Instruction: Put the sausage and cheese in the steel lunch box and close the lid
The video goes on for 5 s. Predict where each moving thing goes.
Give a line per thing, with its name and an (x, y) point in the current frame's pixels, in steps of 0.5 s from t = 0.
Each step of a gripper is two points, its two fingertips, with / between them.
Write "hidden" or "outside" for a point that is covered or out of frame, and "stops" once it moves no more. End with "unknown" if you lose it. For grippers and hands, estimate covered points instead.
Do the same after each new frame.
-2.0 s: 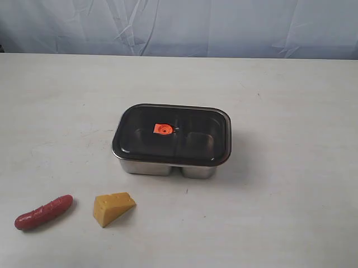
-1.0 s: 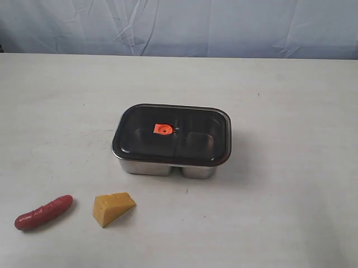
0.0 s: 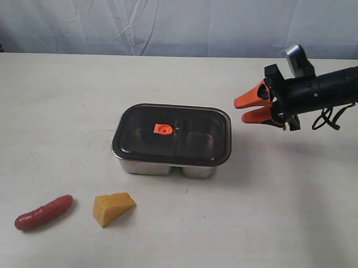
dark translucent lid with orange valve: (172, 134) (172, 134) (172, 134) (170, 134) (168, 134) (167, 134) (165, 133) (164, 132) (164, 127) (165, 117) (165, 108)
robot's right gripper: (235, 102)/(244, 117) (229, 110)/(239, 124) (216, 116)/(226, 130) (214, 115)/(223, 129) (213, 115)/(222, 129) (213, 115)/(222, 129) (216, 120)/(220, 126) (217, 121)/(218, 123) (216, 112)/(217, 114) (218, 96)/(219, 98) (216, 86)/(217, 88)

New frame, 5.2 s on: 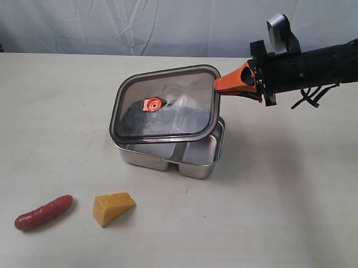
dark translucent lid with orange valve: (166, 105) (224, 85) (283, 65) (304, 92) (295, 133) (282, 165) (268, 177) (266, 172) (263, 164) (264, 164) (269, 166)
robot's right gripper: (216, 84)/(217, 86) (222, 33)/(223, 35) (313, 25)/(316, 24) (326, 66)/(329, 64) (282, 122)/(284, 119) (256, 177)/(256, 176) (241, 209)/(241, 209) (234, 219)/(241, 199) (234, 209)/(240, 189) (232, 207)/(239, 187) (241, 213)/(248, 193)

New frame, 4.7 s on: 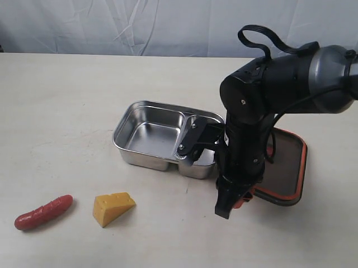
dark translucent lid with orange valve: (265, 164) (272, 167) (268, 165) (271, 170) (264, 169) (260, 171) (269, 165) (272, 158) (266, 147) (263, 152) (263, 159)
robot's right gripper: (233, 206)/(241, 187) (241, 213)/(248, 193) (238, 222)/(247, 192) (233, 230)/(243, 197) (228, 226)/(237, 193) (237, 234)/(243, 202) (242, 228)/(248, 195) (243, 232)/(254, 184) (232, 218)/(244, 169) (222, 222)/(238, 173) (227, 241)/(242, 193)

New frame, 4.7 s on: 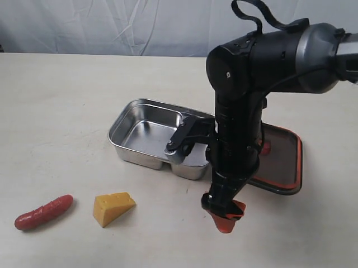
dark translucent lid with orange valve: (262, 156) (263, 161) (264, 165) stops
robot's left gripper: outside outside outside outside outside outside outside outside (22, 173)/(44, 191) (33, 196)/(50, 217) (38, 206)/(54, 224)
robot's right gripper: (224, 229)/(240, 181) (225, 245)/(241, 198) (220, 238)/(242, 192) (178, 196)/(216, 156) (135, 159)/(183, 134) (162, 155)/(166, 153) (163, 134)/(163, 134) (178, 142)/(178, 142) (186, 141)/(186, 141) (189, 144)/(189, 144) (190, 147)/(190, 147)

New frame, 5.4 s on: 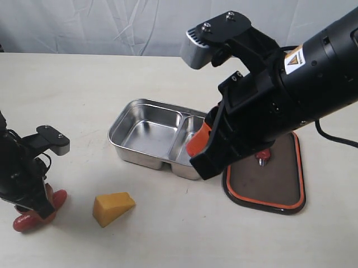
red sausage: (40, 212) (63, 153) (104, 107) (146, 123) (154, 126) stops
yellow cheese wedge: (112, 208) (112, 208) (112, 208) (112, 208) (112, 208) (112, 208) (112, 208) (112, 208) (115, 205) (121, 198) (143, 164)
robot's left gripper: (43, 209)/(52, 220) (49, 180)/(61, 188) (108, 94)/(119, 100) (137, 100)/(155, 109) (126, 134)/(126, 134) (95, 191)/(95, 191) (98, 176)/(113, 199) (100, 188)/(115, 211) (103, 203)/(113, 217) (106, 208)/(116, 222) (135, 130)/(148, 142)
robot's right gripper: (190, 147)/(190, 147) (192, 151)/(192, 151) (195, 150)/(195, 150) (196, 152)/(196, 152) (217, 162)/(217, 162) (227, 148)/(227, 148) (225, 144)/(225, 144) (225, 144)/(225, 144) (225, 144)/(225, 144) (226, 144)/(226, 144) (233, 142)/(233, 142)

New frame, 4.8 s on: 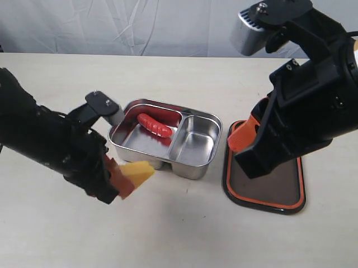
yellow cheese wedge: (133, 178) (159, 143) (182, 120) (188, 138) (194, 156) stops
robot's left gripper: (121, 175)/(132, 189) (151, 110)/(163, 123) (175, 123)/(186, 133) (180, 129)/(193, 140) (183, 136)/(185, 138) (142, 132)/(142, 133) (99, 152)/(99, 153) (80, 155)/(80, 155) stops
robot's right gripper: (232, 142)/(232, 142) (239, 138)/(239, 138) (240, 137)/(240, 137) (240, 137)/(240, 137) (271, 132)/(271, 132) (311, 132)/(311, 132) (325, 158)/(325, 158) (309, 166)/(335, 166) (287, 182)/(316, 185) (286, 186)/(312, 188) (295, 188)/(302, 189)

